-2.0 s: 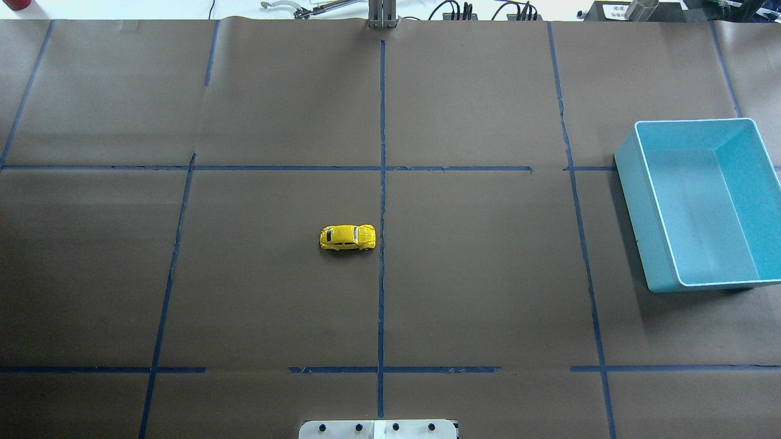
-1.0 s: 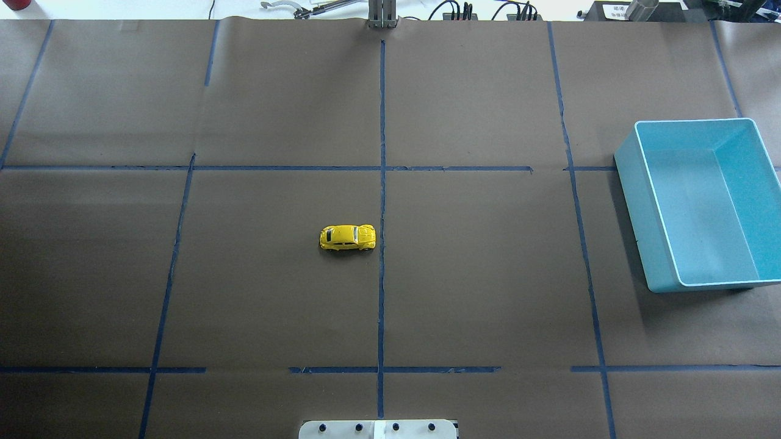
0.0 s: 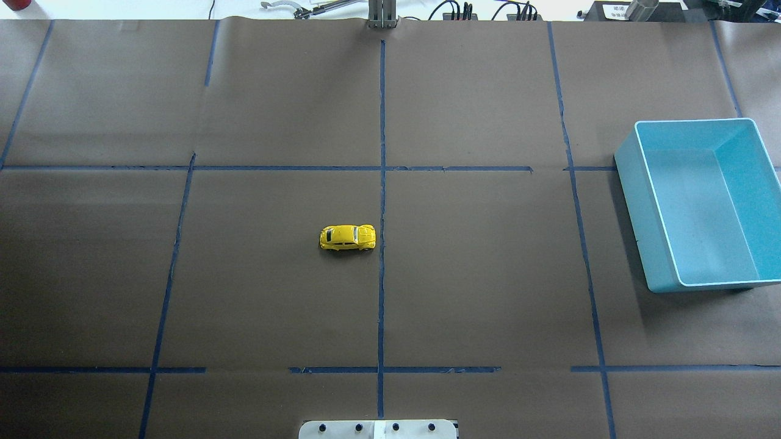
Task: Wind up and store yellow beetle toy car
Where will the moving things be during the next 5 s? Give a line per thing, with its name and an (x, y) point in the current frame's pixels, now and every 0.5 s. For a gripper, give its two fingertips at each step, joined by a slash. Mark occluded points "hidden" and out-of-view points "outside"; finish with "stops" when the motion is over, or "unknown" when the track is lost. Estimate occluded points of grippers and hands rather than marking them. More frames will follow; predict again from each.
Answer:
robot's left gripper: outside outside (62, 108)/(90, 133) (157, 124)/(178, 156) (260, 159)/(275, 200) (310, 180)/(318, 224) (347, 183)/(350, 229) (361, 202)/(361, 247) (366, 213)/(366, 257) stops

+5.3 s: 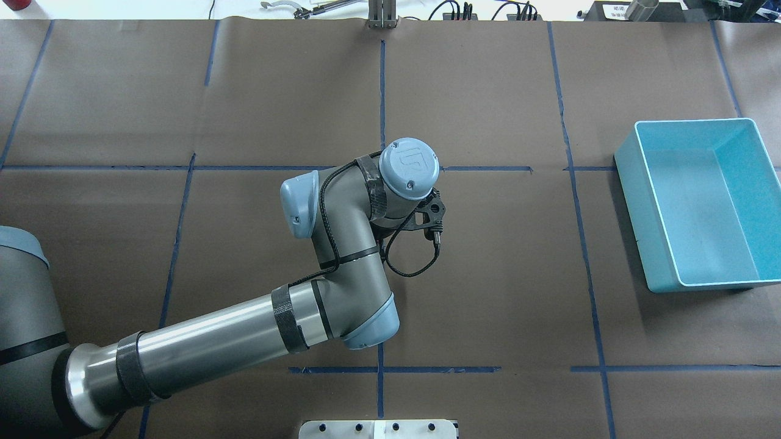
yellow beetle toy car: hidden hidden hidden hidden (397, 246) (405, 249) (414, 253) (411, 253) (402, 256) (387, 260) (366, 264)
robot's left gripper: (367, 219)/(367, 261) (367, 223)/(367, 260) (367, 225)/(367, 253) (371, 224)/(371, 248) (392, 230)/(392, 254) (417, 243)/(419, 267) (426, 242)/(427, 267) (422, 243)/(423, 267) (418, 245)/(420, 270) (397, 251)/(398, 276) (372, 255)/(372, 279)

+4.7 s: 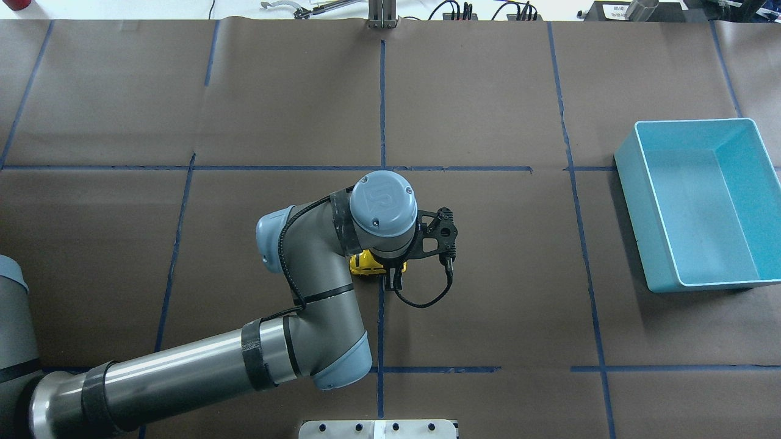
yellow beetle toy car: (378, 262) (354, 265) (336, 262) (365, 262) (514, 255) (611, 250) stops
robot's left gripper: (384, 254)/(384, 278) (364, 254)/(364, 278) (343, 253)/(342, 278) (305, 229)/(305, 274) (279, 206)/(281, 252) (253, 199)/(256, 246) (145, 200)/(152, 251) outside/(19, 217) outside outside outside
robot's right gripper: outside outside outside outside outside outside outside outside (748, 182)/outside (679, 189)/(709, 162) (615, 211)/(636, 175)

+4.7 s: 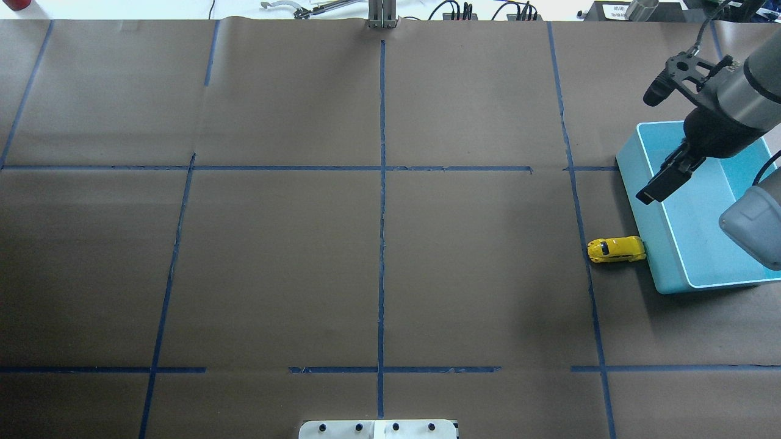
yellow beetle toy car: (616, 250) (616, 250) (616, 250) (616, 250) (616, 250) (616, 250) (616, 250) (616, 251) (616, 252) (611, 251) (617, 226)
robot's right gripper: (642, 200)/(668, 168) (595, 227)/(610, 186) (587, 249)/(584, 202) (599, 257)/(587, 212) (616, 265)/(601, 221) (615, 266)/(601, 224) (619, 272)/(605, 231) (619, 278)/(605, 237) (615, 276)/(604, 247) (609, 268)/(601, 248) (608, 243)/(601, 221)

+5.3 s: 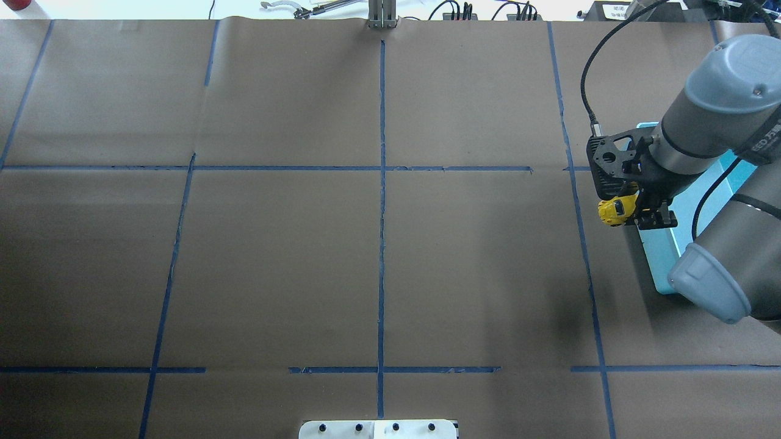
yellow beetle toy car: (626, 209) (697, 183) (707, 190) (717, 197) (700, 209) (692, 214) (693, 216) (693, 221) stops
robot's right gripper: (628, 224)/(621, 201) (709, 202)/(700, 179) (727, 212)/(718, 191) (715, 216)/(707, 196) (689, 228)/(683, 209) (684, 232)/(678, 213) (685, 234)/(680, 215) (693, 237)/(681, 197) (738, 208)/(733, 166) outside outside

